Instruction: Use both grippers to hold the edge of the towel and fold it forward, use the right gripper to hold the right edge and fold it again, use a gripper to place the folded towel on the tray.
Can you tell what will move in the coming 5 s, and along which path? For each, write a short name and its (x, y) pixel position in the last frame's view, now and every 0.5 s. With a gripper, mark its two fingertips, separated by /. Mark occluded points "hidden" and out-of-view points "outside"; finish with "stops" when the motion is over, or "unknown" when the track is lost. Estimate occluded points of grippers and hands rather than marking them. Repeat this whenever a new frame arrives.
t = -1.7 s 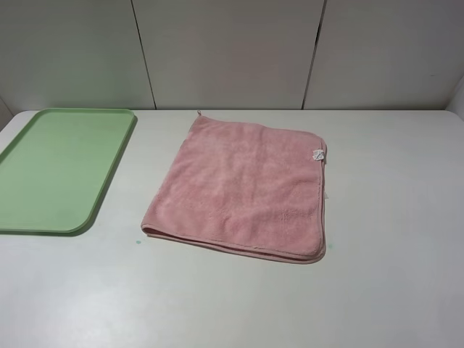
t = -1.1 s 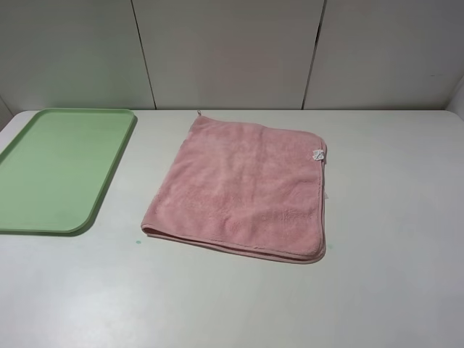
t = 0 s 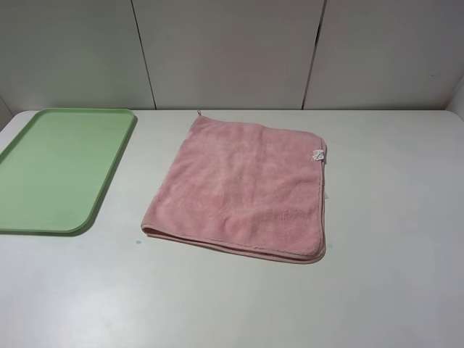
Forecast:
left gripper: outside outside outside outside outside (88, 220)/(94, 148) (99, 221)/(105, 153) (114, 223)/(121, 160) (129, 245)/(134, 188) (136, 257)/(142, 203) (139, 256)/(149, 206)
right gripper: outside outside outside outside outside (335, 207)/(360, 149) (323, 229)/(342, 174) (314, 249)/(325, 196) (298, 262)/(308, 211) (297, 277)/(303, 227) (296, 286)/(300, 237)

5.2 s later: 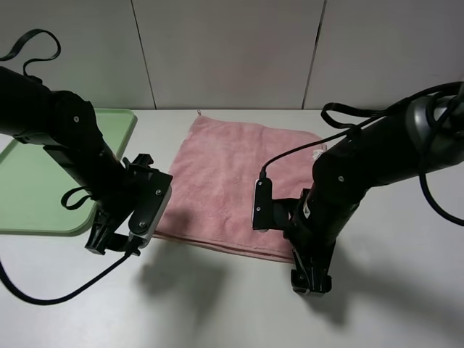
pink towel: (244, 189) (244, 189) (243, 189) (241, 189) (239, 191) (235, 196) (232, 201) (227, 208) (229, 218) (232, 219) (235, 217)
left gripper: (140, 253)/(152, 206) (147, 251)/(161, 208) (149, 250)/(161, 215) (151, 242)/(158, 223) (150, 237)/(153, 230) (140, 242)/(143, 234) (130, 247)/(132, 238) (116, 249)/(118, 237) (102, 252)/(104, 237) (117, 220)/(118, 209) (128, 210)/(130, 201)
right gripper: (295, 289)/(299, 241) (295, 289)/(299, 241) (292, 282)/(295, 242) (285, 265)/(287, 244) (282, 253)/(282, 246) (289, 253)/(289, 245) (295, 253)/(295, 244) (307, 245)/(308, 235) (321, 246)/(322, 235) (321, 226)/(322, 216) (311, 199)/(313, 191)

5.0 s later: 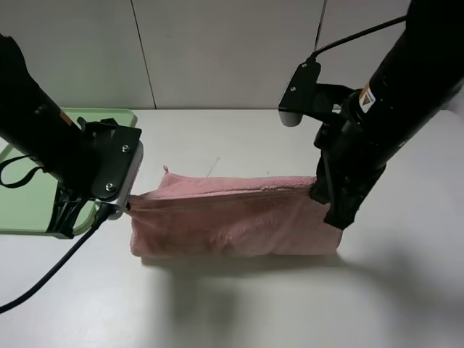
pink towel: (235, 217) (238, 213) (241, 207) (239, 212) stops
left gripper: (129, 210)/(130, 201) (142, 198)/(143, 190) (155, 184)/(157, 177) (159, 180)/(156, 153) (161, 178)/(156, 144) (155, 160)/(148, 119) (110, 149)/(72, 86) outside outside outside outside
right gripper: (310, 197)/(312, 189) (306, 182)/(308, 175) (301, 168)/(302, 162) (304, 178)/(306, 153) (303, 179)/(307, 146) (307, 183)/(310, 150) (299, 190)/(313, 157) (295, 192)/(312, 158) (291, 192)/(311, 159) (289, 191)/(310, 159) (283, 190)/(314, 160)

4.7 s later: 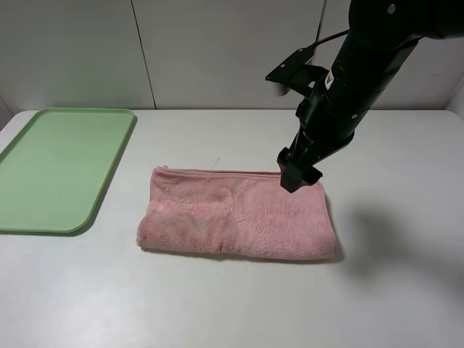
pink towel: (239, 215) (239, 215) (239, 215) (239, 215) (239, 215) (239, 215) (239, 215) (239, 214) (241, 212) (246, 211) (256, 211)
right gripper: (289, 191)/(310, 159) (279, 189)/(316, 160) (272, 185)/(320, 161) (268, 180)/(321, 162) (271, 175)/(327, 163) (293, 168)/(349, 163) (305, 191)/(358, 187) (305, 214)/(354, 209) (308, 216)/(342, 213) (316, 210)/(320, 210) (325, 208)/(329, 208)

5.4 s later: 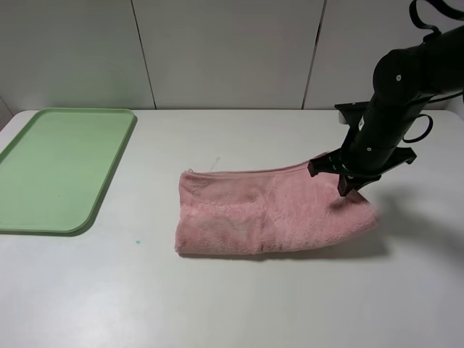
pink towel: (272, 210) (299, 196) (327, 182) (347, 173) (336, 180) (325, 187) (315, 189) (316, 194) stops
right gripper: (341, 195)/(345, 195) (359, 169)/(364, 169) (378, 144)/(382, 144) (387, 126)/(391, 126) (360, 139)/(364, 139) (334, 151)/(338, 151) (312, 154)/(316, 154) (279, 159)/(335, 150) (298, 152)/(358, 138) (330, 159)/(396, 141) (380, 194)/(457, 170)

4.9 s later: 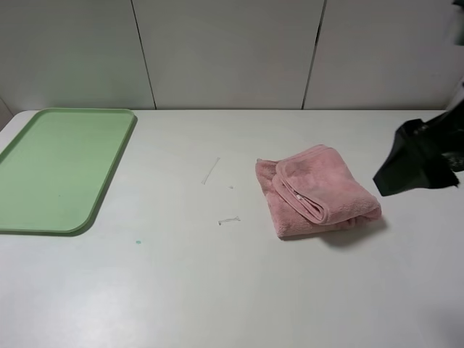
left gripper: outside outside outside outside outside outside outside outside outside (37, 110)/(0, 91) (155, 126)/(103, 118)

